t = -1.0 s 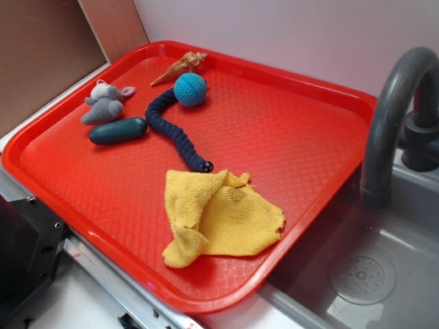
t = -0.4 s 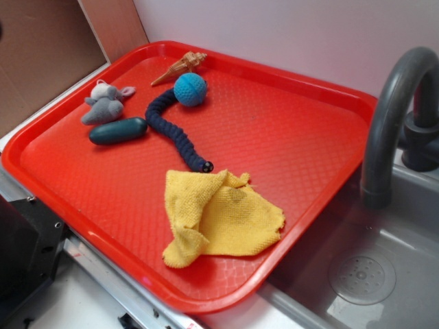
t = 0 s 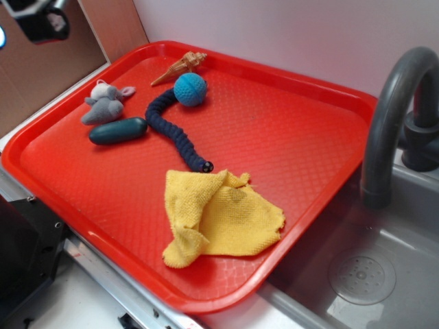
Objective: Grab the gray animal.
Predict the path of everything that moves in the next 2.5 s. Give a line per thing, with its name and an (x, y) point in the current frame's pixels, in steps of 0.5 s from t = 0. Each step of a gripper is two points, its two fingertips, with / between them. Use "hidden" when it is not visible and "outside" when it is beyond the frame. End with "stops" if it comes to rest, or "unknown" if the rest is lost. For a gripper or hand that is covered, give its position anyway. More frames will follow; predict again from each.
gray plush animal: (105, 103) (105, 103) (105, 103) (105, 104) (104, 106) (95, 82)
robot's right gripper: (3, 49)/(54, 43) (51, 75)/(100, 59) (80, 98)/(123, 82) (96, 123)/(137, 110) (100, 124)/(131, 115) (98, 95)/(129, 90)

